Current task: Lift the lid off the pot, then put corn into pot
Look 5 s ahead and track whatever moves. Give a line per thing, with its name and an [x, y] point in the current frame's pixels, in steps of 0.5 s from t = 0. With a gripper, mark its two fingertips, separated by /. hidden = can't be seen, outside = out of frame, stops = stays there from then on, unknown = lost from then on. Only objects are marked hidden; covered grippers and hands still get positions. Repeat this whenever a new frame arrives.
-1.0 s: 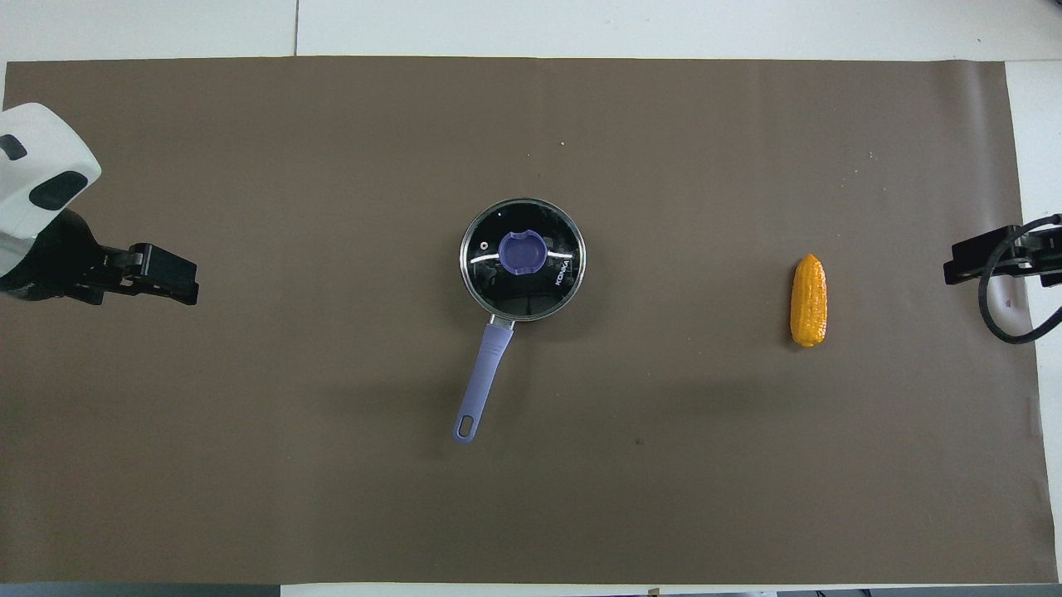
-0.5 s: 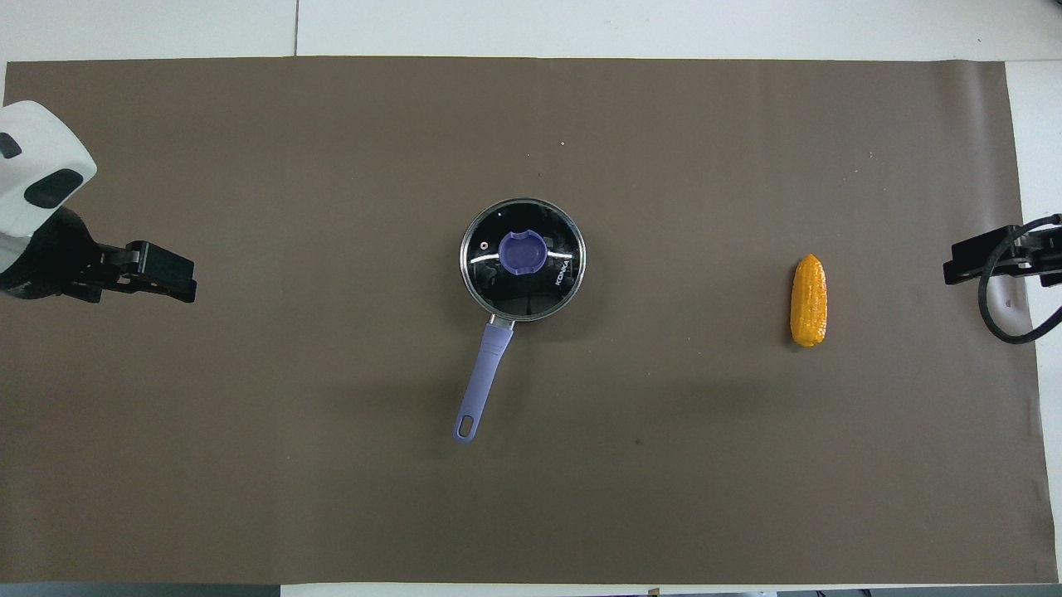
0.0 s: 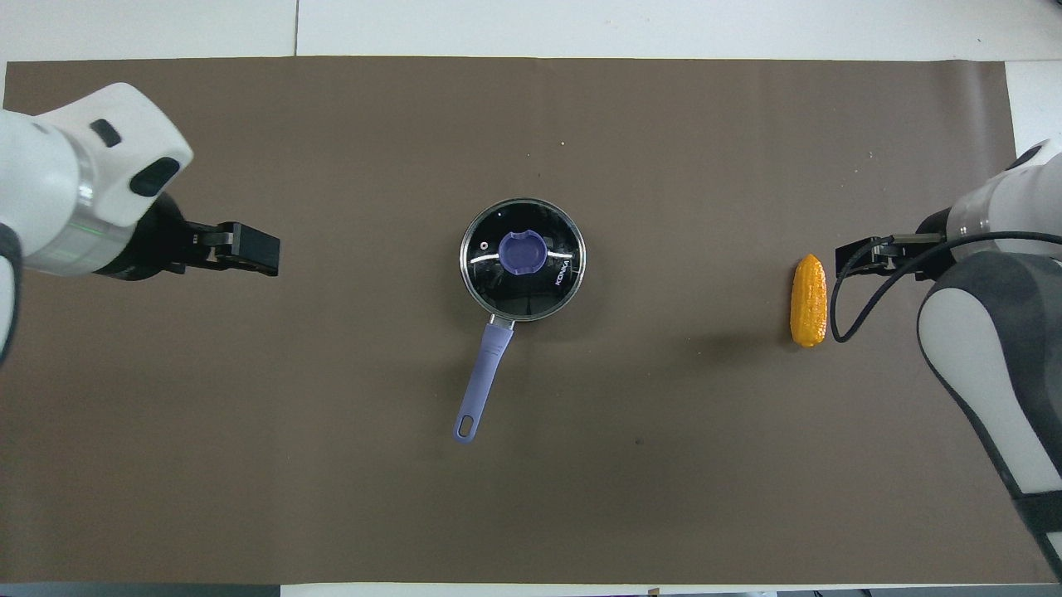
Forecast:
glass lid with purple knob: [523, 259] [523, 259] [523, 259] [523, 259] [523, 259] [523, 259] [520, 259] [520, 259] [524, 263] [381, 226] [317, 249]
yellow corn cob: [808, 300] [808, 300] [808, 300] [807, 299] [794, 279] [780, 270] [771, 266] [770, 265] [759, 261] [728, 257] [653, 260]
robot's left gripper: [270, 263]/[183, 262] [486, 240]/[411, 239] [551, 250]/[482, 245] [553, 254]/[487, 249] [548, 247]/[483, 245] [549, 247]/[485, 246] [546, 245]/[492, 245] [542, 245]/[497, 245] [545, 247]/[499, 249] [407, 203]/[354, 211] [190, 212]/[142, 215]
robot's right gripper: [914, 273]/[841, 271] [864, 294]/[801, 291] [839, 309]/[785, 307] [815, 310]/[791, 309] [809, 287]/[784, 288] [795, 276]/[768, 278] [783, 276]/[756, 278] [783, 274]/[756, 275] [773, 270]/[745, 272] [743, 268]/[715, 268] [554, 272]/[527, 269]

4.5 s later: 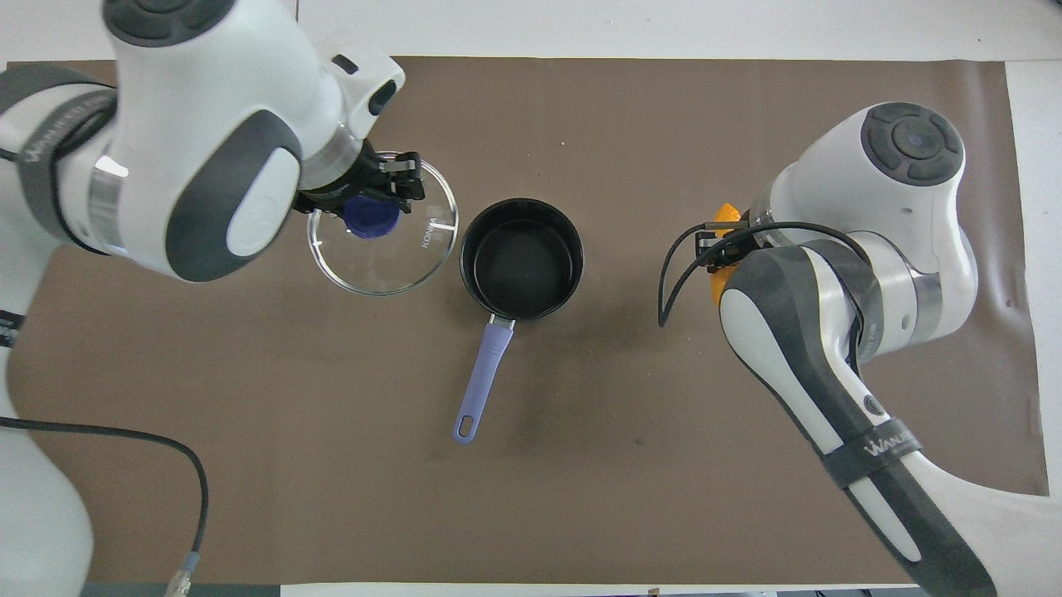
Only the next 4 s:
glass lid with purple knob: [382, 226] [318, 249] [254, 272] [193, 293] [196, 291] stops
yellow corn cob: [728, 257] [654, 260] [579, 264] [508, 267] stops
robot's left gripper: [409, 204]/[355, 211] [190, 211]/[142, 214] [191, 270]/[148, 274] [202, 280]/[160, 282] [207, 279]/[165, 278] [204, 266]/[144, 261] [206, 228]/[134, 224] [159, 286]/[72, 281] [181, 295]/[94, 291]
robot's right gripper: [744, 268]/[716, 268] [554, 272]/[528, 269] [540, 274]/[512, 270] [608, 241]/[544, 231] [866, 219]/[783, 214] [925, 264]/[841, 262] [1015, 283]/[929, 280] stops

